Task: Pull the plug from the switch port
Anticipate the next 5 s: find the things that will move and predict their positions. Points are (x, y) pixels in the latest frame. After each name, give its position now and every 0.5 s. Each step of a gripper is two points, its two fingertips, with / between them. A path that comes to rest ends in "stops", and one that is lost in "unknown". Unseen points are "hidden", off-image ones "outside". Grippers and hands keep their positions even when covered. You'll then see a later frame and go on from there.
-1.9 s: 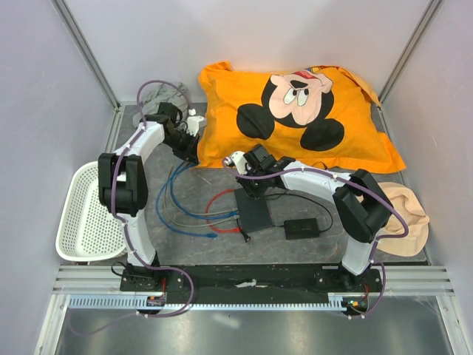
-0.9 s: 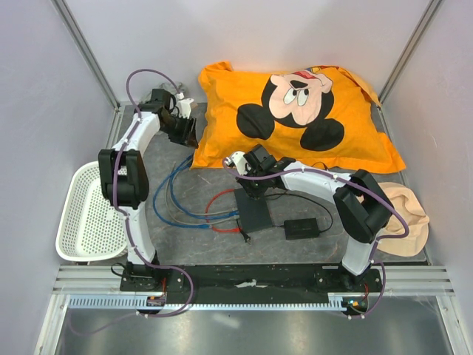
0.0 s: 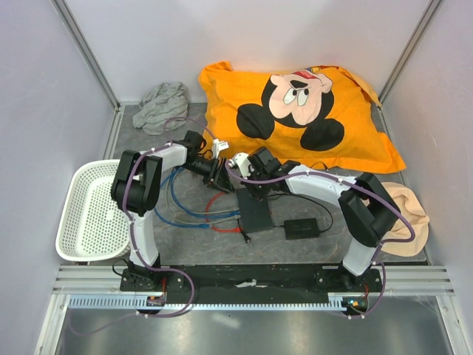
robot's left gripper: (229, 192)/(234, 191) (234, 206)/(237, 206) (237, 209)/(239, 209) (240, 210)/(242, 210) (240, 210)/(242, 210) (241, 210)/(242, 210) (241, 210)/(241, 210) (240, 210)/(241, 210) (237, 209)/(237, 209) (236, 210)/(236, 210) (232, 208)/(232, 208)
robot's right gripper: (252, 196)/(252, 196) (258, 201)/(258, 201) (263, 206)/(263, 206) (262, 206)/(262, 206) (262, 206)/(262, 206) (262, 206)/(262, 206) (262, 206)/(262, 206) (262, 206)/(262, 206) stops

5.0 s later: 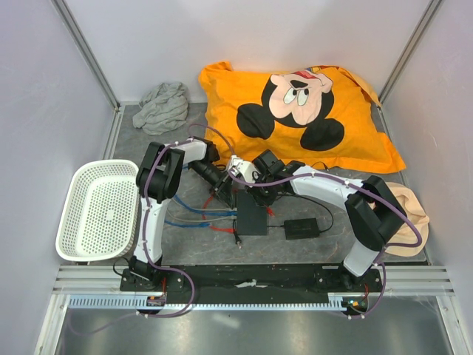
grey ethernet cable: (187, 196) (185, 196) (178, 188) (172, 181) (165, 175) (161, 177) (160, 178) (160, 178) (160, 178) (160, 178) (164, 180)
robot's left gripper: (233, 208)/(233, 208) (229, 210)/(229, 210) (223, 197)/(223, 197) (203, 182)/(203, 182) (194, 170)/(194, 170) (186, 165)/(191, 165) (216, 165)/(220, 166) (235, 199)/(237, 199) (235, 210)/(236, 210) (236, 212)/(237, 212) (243, 203)/(244, 202)

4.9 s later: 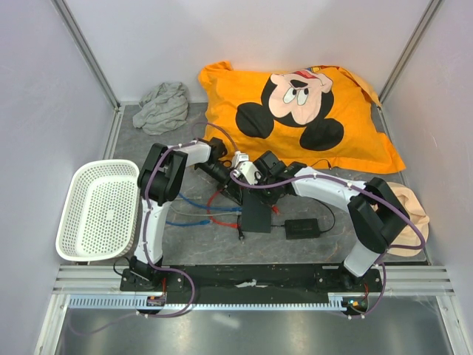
blue ethernet cable: (191, 189) (193, 188) (193, 188) (193, 188) (193, 189) (193, 189) (193, 189) (193, 191) (189, 192) (186, 192) (181, 178)
robot's left gripper: (242, 204)/(243, 203) (241, 204)/(242, 204) (241, 206)/(243, 205) (243, 207)/(244, 207) (243, 209)/(244, 208) (244, 210)/(244, 210) (244, 210)/(244, 210) (243, 212)/(243, 212) (238, 214)/(238, 213) (233, 213)/(233, 213) (221, 188)/(222, 188)

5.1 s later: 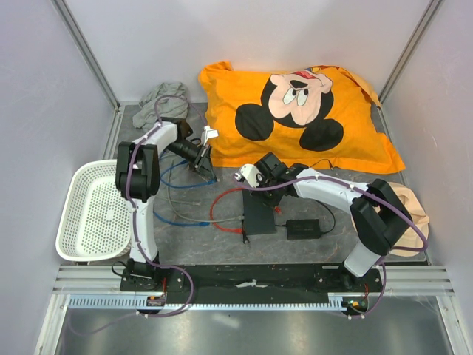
blue ethernet cable: (180, 173) (168, 190) stops
grey ethernet cable: (187, 199) (187, 199) (187, 199) (187, 199) (187, 199) (187, 199) (187, 199) (187, 199) (187, 199) (182, 202) (177, 201)
robot's left gripper: (217, 180)/(217, 180) (202, 215)/(202, 215) (204, 201)/(209, 202) (225, 190)/(229, 192) (234, 209)/(238, 210) (242, 217)/(243, 217) (243, 218)/(244, 218) (244, 219)/(244, 219) (243, 219)/(244, 219) (238, 221)/(238, 221) (230, 221)/(230, 221)

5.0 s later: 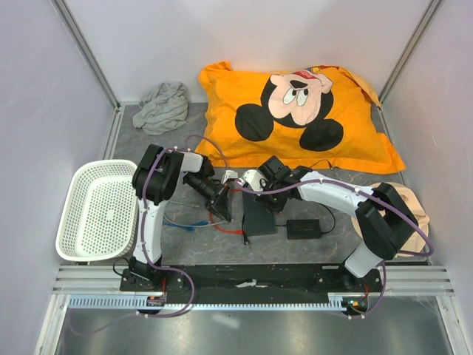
grey ethernet cable: (177, 201) (173, 195) (161, 189) stops
black power cord with plug: (282, 210) (282, 210) (282, 210) (282, 210) (282, 210) (282, 210) (282, 210) (282, 210) (282, 210) (281, 205) (279, 198)
robot's left gripper: (230, 221)/(230, 221) (226, 208)/(226, 207) (202, 201)/(202, 200) (198, 196)/(201, 196) (225, 196)/(227, 197) (235, 222)/(240, 226) (233, 224)/(242, 225) (209, 187)/(219, 184) (191, 178)/(202, 177) (186, 182)/(197, 181) (187, 183)/(197, 181)
robot's right gripper: (269, 211)/(269, 211) (269, 211)/(269, 211) (269, 211)/(269, 211) (269, 211)/(269, 211) (269, 211)/(269, 211) (269, 212)/(269, 212) (270, 205)/(270, 205) (256, 218)/(257, 203) (257, 250)/(247, 236) (247, 245)/(237, 236) (218, 187)/(217, 180)

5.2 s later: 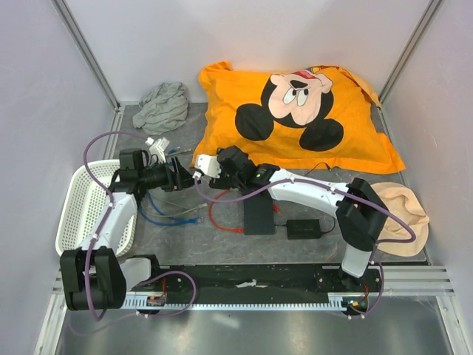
black network switch: (259, 212) (259, 212) (259, 212) (259, 212) (259, 212) (259, 212) (259, 212) (259, 212) (256, 212) (252, 215) (250, 219)
red ethernet cable: (237, 209) (237, 209) (237, 209) (237, 209) (237, 209) (237, 209) (237, 209) (234, 207) (225, 203) (209, 197) (197, 197)
black power adapter: (304, 229) (304, 229) (304, 229) (304, 229) (304, 229) (304, 229) (304, 229) (304, 229) (304, 228) (302, 219) (297, 205)
black power cord with plug: (279, 195) (279, 195) (279, 195) (279, 195) (279, 195) (279, 195) (279, 195) (279, 195) (278, 196) (267, 194) (251, 187)
robot's left gripper: (191, 182)/(200, 181) (217, 204)/(223, 206) (235, 214)/(239, 214) (239, 224)/(242, 223) (240, 230)/(242, 229) (242, 234)/(243, 233) (243, 233)/(243, 233) (240, 232)/(241, 232) (232, 223)/(232, 223) (205, 202)/(205, 202) (181, 212)/(184, 211)
robot's right gripper: (228, 177)/(232, 157) (260, 205)/(262, 194) (267, 216)/(267, 216) (268, 218)/(268, 218) (267, 218)/(267, 218) (266, 217)/(266, 217) (266, 216)/(266, 216) (266, 215)/(266, 215) (265, 214)/(265, 214) (261, 209)/(261, 209) (261, 207)/(261, 207)

